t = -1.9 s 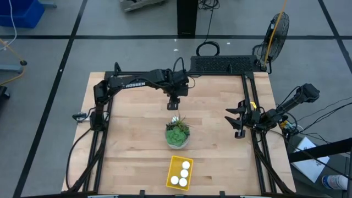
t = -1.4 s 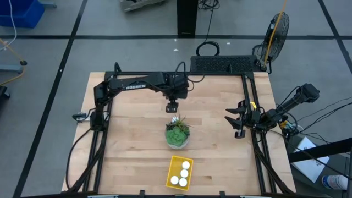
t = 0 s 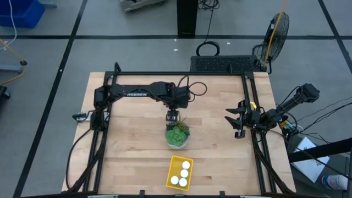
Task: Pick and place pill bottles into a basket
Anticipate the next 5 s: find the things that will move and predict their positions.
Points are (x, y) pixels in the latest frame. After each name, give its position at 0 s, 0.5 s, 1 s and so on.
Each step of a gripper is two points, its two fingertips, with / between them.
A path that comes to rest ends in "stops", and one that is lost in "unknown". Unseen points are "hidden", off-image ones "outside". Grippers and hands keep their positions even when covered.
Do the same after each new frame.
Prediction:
robot's left gripper: (178, 103)/(177, 111) (175, 97)/(176, 105) (174, 95)/(171, 103) (172, 86)/(170, 95) (171, 86)/(169, 94) (172, 87)/(172, 95) (178, 98)/(177, 106) (179, 104)/(179, 112) (175, 109)/(175, 117) (180, 106)/(183, 114) (168, 104)/(168, 112)

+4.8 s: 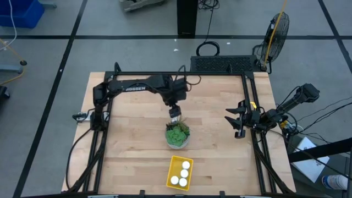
robot's left gripper: (175, 105)/(178, 113) (165, 99)/(162, 106) (169, 103)/(163, 110) (173, 110)/(166, 115) (176, 106)/(169, 112) (176, 108)/(169, 114) (175, 113)/(169, 118) (178, 115)/(172, 121) (179, 115)/(173, 121) (178, 115)/(172, 120) (177, 116)/(170, 122)

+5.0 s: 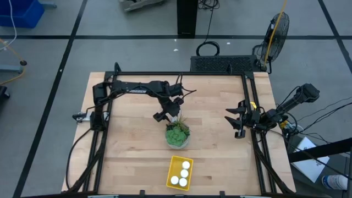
white pill bottle: (175, 119) (175, 119) (175, 114) (175, 110) (175, 107) (172, 116) (170, 125) (169, 134) (171, 144) (172, 151) (173, 154)
robot's left gripper: (177, 116)/(170, 122) (180, 116)/(173, 122) (177, 117)/(173, 121) (177, 114)/(174, 118) (176, 100)/(173, 105) (171, 98)/(169, 104) (169, 115)/(166, 122) (170, 128)/(166, 135) (170, 137)/(168, 144) (177, 147)/(174, 155) (173, 151)/(170, 158)

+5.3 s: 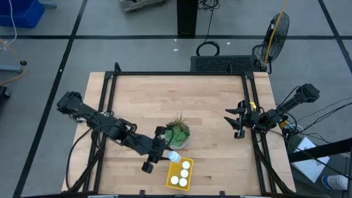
white pill bottle: (173, 156) (179, 162) (178, 165) (175, 168) (176, 170) stops
robot's left gripper: (173, 151)/(171, 158) (179, 157)/(178, 164) (179, 161)/(178, 168) (176, 162)/(175, 169) (177, 167)/(176, 173) (177, 168)/(176, 174) (177, 167)/(176, 176) (178, 163)/(177, 172) (178, 146)/(177, 155) (160, 112)/(162, 122) (135, 108)/(134, 117)

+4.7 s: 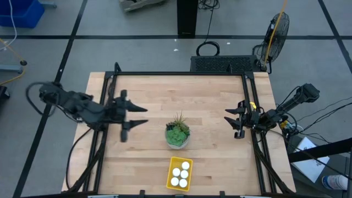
robot's left gripper: (149, 110)/(150, 120) (127, 107)/(126, 117) (106, 101)/(103, 110) (88, 90)/(84, 98) (92, 95)/(88, 102) (99, 101)/(95, 109) (112, 110)/(108, 117) (126, 123)/(123, 131) (133, 131)/(129, 138) (133, 133)/(130, 140) (137, 135)/(133, 142)
robot's right gripper: (225, 117)/(226, 110) (225, 117)/(226, 110) (225, 117)/(226, 111) (228, 106)/(230, 100) (240, 94)/(242, 89) (246, 88)/(248, 84) (243, 88)/(246, 85) (239, 91)/(242, 87) (224, 103)/(227, 98) stops

